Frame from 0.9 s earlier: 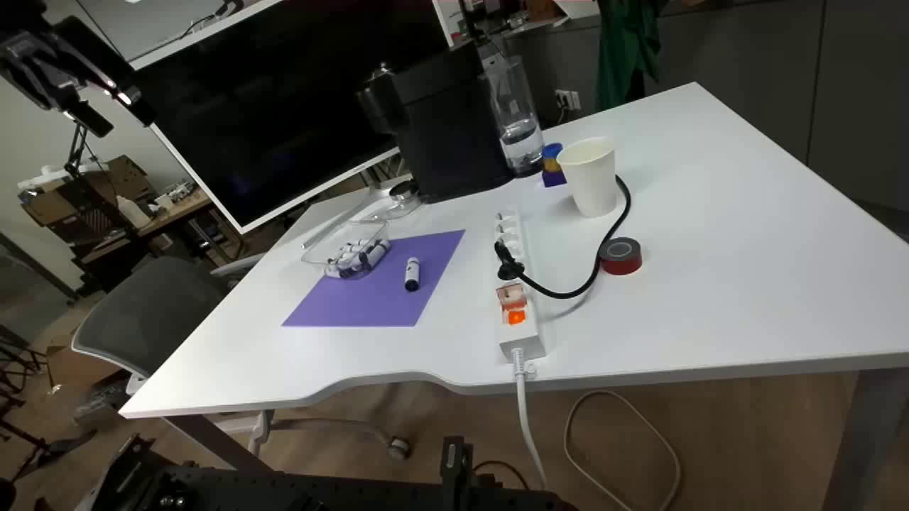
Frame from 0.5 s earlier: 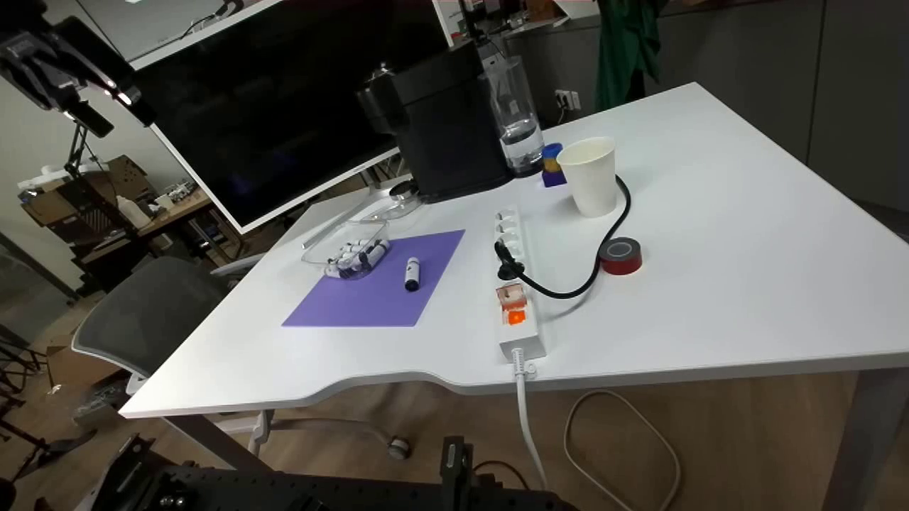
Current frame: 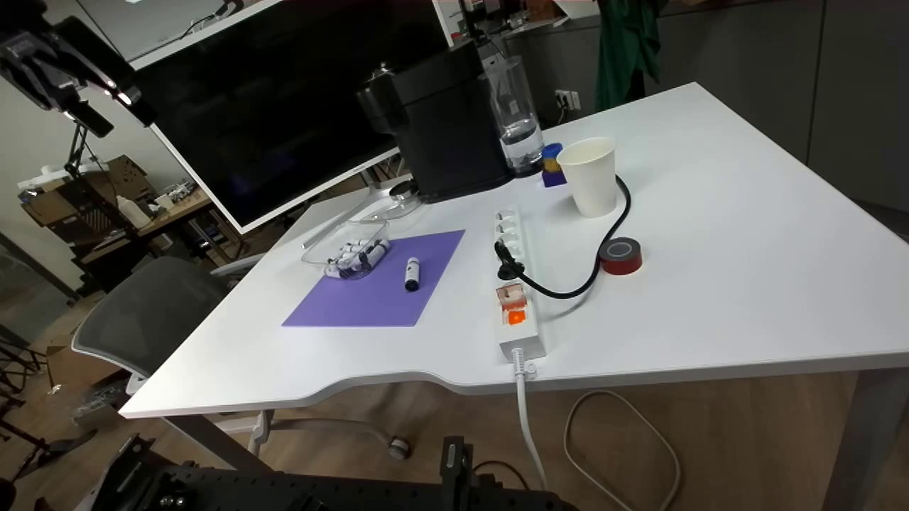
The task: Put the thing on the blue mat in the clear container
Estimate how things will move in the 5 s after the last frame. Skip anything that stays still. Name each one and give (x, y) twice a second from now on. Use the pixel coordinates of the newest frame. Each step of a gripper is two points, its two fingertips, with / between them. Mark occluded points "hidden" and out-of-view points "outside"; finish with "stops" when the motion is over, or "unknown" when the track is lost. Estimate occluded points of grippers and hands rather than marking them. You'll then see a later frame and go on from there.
small white bottle with black cap: (412, 274) (412, 274) (412, 274) (412, 274) (412, 274) (412, 274) (412, 274) (412, 274) (401, 265) (375, 242) (348, 219)
black two-finger gripper: (107, 133)/(151, 122) (174, 152)/(219, 137) (252, 191)/(303, 166) (293, 207)/(345, 183) (333, 234)/(384, 212) (367, 258)/(416, 233) (379, 267)/(423, 246) (394, 275)/(422, 262) (393, 271)/(411, 262) (367, 248)/(385, 240) (342, 225)/(358, 218)

